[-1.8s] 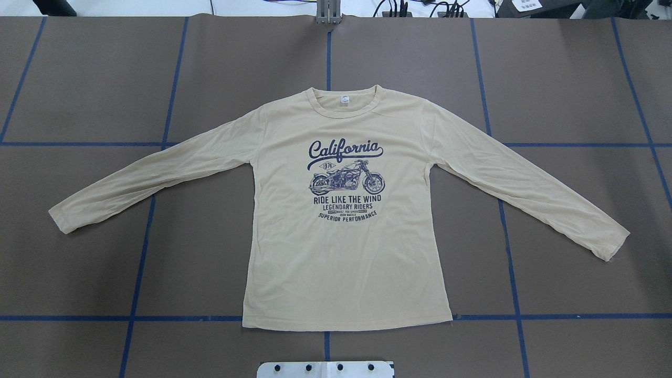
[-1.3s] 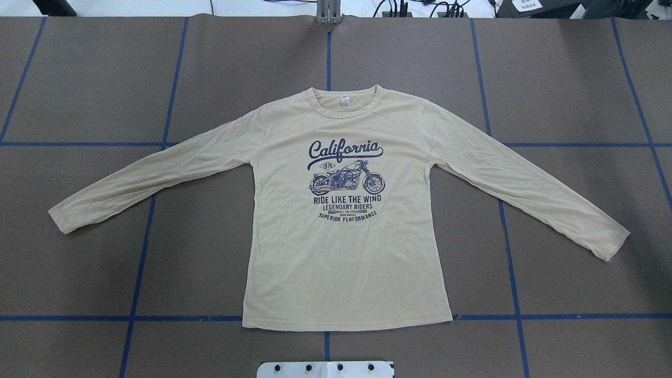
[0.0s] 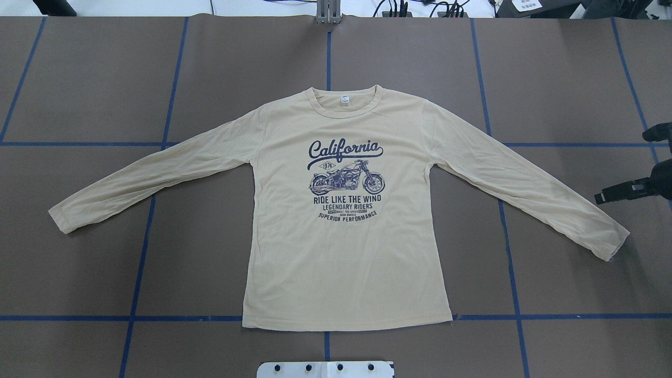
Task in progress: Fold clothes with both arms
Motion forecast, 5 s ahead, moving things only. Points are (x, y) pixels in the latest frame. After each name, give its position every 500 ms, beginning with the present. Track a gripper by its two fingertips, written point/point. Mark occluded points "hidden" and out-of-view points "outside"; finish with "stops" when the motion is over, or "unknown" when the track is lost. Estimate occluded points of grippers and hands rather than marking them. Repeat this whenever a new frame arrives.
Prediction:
cream long-sleeve shirt: (344, 206) (344, 206) (344, 206) (344, 206) (344, 206) (344, 206) (344, 206) (344, 206) (344, 206) (341, 205) (330, 205)
robot's right gripper: (598, 199)/(631, 194) (597, 220)/(632, 215) (602, 229)/(637, 223) (601, 232)/(636, 227) (602, 235)/(635, 230) (604, 236)/(631, 232) (605, 237)/(621, 235) (604, 235)/(607, 235) (609, 226)/(610, 225) (585, 200)/(586, 200) (520, 150)/(521, 150)

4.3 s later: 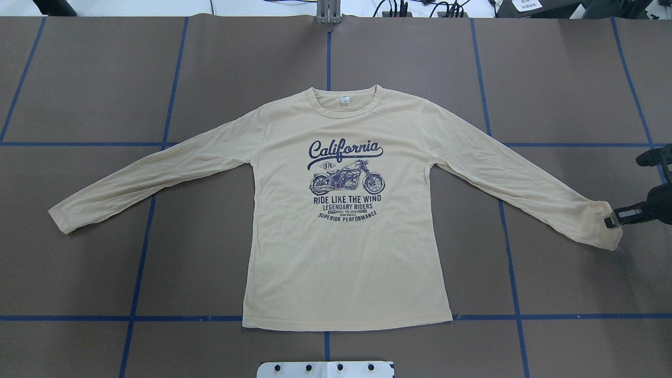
cream long-sleeve shirt: (344, 206) (334, 205) (324, 204) (318, 203) stops
robot's right gripper: (599, 214)/(600, 214) (545, 169)/(546, 169) (476, 116)/(477, 116) (406, 68)/(407, 69) (341, 58)/(342, 59) (317, 89)/(318, 90) (293, 93)/(295, 94) (268, 89)/(284, 94) (256, 84)/(295, 97) (262, 89)/(302, 101) (303, 106)/(344, 113)

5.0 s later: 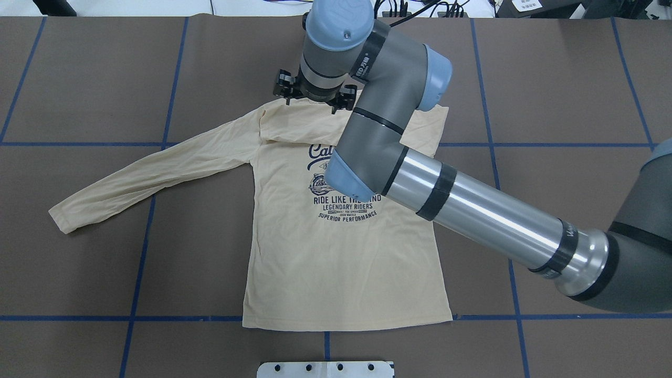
cream long-sleeve shirt: (315, 207) (315, 207) (315, 207) (315, 207) (315, 207) (315, 207) (315, 207) (316, 207) (318, 206) (326, 205) (334, 205)
robot's left gripper: outside (7, 167)/(46, 161) (38, 199)/(77, 194) (41, 211)/(80, 207) (42, 217)/(79, 213) (49, 219)/(77, 216) (63, 218)/(70, 217) (75, 218)/(76, 218) (93, 210)/(94, 210) (154, 134)/(155, 134) (220, 98)/(221, 98)
robot's right gripper: (305, 106)/(346, 113) (379, 126)/(422, 126) (431, 135)/(477, 132) (441, 140)/(487, 137) (440, 142)/(486, 139) (441, 141)/(487, 139) (441, 141)/(487, 138) (444, 142)/(489, 139) (455, 149)/(501, 146) (487, 170)/(534, 167) (509, 184)/(556, 180)

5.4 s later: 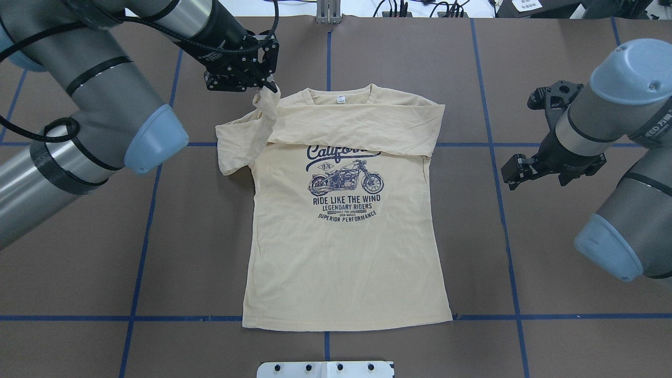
robot's left gripper: (272, 91)/(273, 91) (318, 105)/(319, 104) (334, 102)/(335, 101) (346, 118)/(347, 117) (360, 132)/(361, 132) (379, 162)/(380, 162) (389, 162)/(409, 151) (374, 167)/(409, 147) (323, 189)/(358, 169) (273, 203)/(312, 186) (260, 208)/(301, 191)
robot's right gripper: (512, 186)/(558, 182) (512, 187)/(558, 183) (512, 187)/(558, 183) (511, 187)/(557, 182) (509, 186)/(555, 182) (507, 186)/(553, 182) (504, 184)/(549, 180) (492, 183)/(537, 179) (446, 205)/(487, 205) (412, 255)/(453, 258) (413, 292)/(454, 295)

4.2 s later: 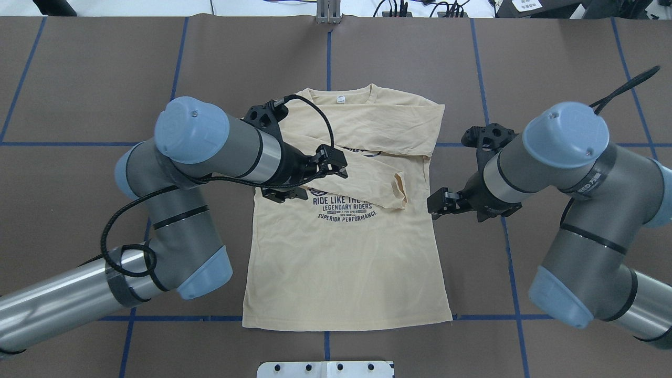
robot's left gripper: (303, 195)/(339, 176) (265, 206)/(304, 189) (260, 209)/(301, 192) (261, 209)/(301, 192) (261, 208)/(301, 192) (261, 208)/(302, 191) (261, 209)/(301, 192) (260, 234)/(301, 219) (234, 292)/(275, 281) (228, 321)/(267, 310) (233, 324)/(266, 316)
robot's right gripper: (432, 219)/(474, 221) (409, 272)/(450, 275) (415, 298)/(456, 300) (420, 305)/(459, 307) (426, 312)/(455, 313) (435, 317)/(446, 318) (440, 318)/(441, 318) (431, 315)/(432, 315) (425, 308)/(427, 308) (425, 304)/(426, 304) (426, 301)/(427, 302)

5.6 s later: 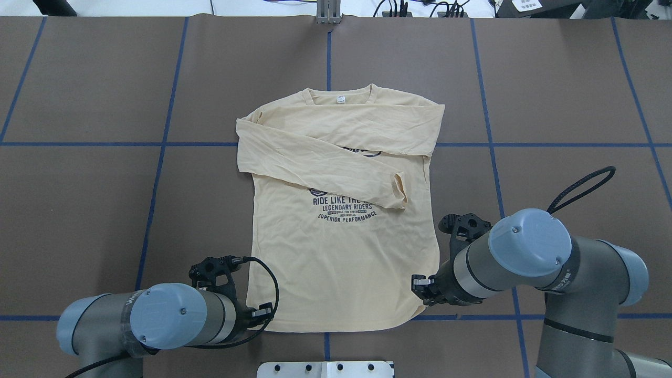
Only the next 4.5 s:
cream long-sleeve shirt: (342, 209) (342, 209) (342, 209) (342, 213) (343, 230) (339, 209) (339, 186) (339, 167) (340, 164) (341, 161)
robot's left gripper: (244, 323)/(265, 317) (257, 319)/(258, 318) (258, 317)/(259, 316) (246, 324)/(247, 324) (250, 349)/(252, 349) (240, 282)/(241, 282) (238, 186)/(239, 186) (240, 136)/(241, 135) (250, 116)/(251, 116) (255, 112)/(256, 112)
robot's right gripper: (426, 300)/(427, 300) (427, 299)/(428, 299) (428, 297)/(430, 297) (440, 312)/(441, 313) (444, 342)/(445, 343) (434, 259)/(435, 260) (446, 171)/(448, 172) (438, 130)/(439, 130) (430, 118)/(431, 118) (423, 112)/(424, 113)

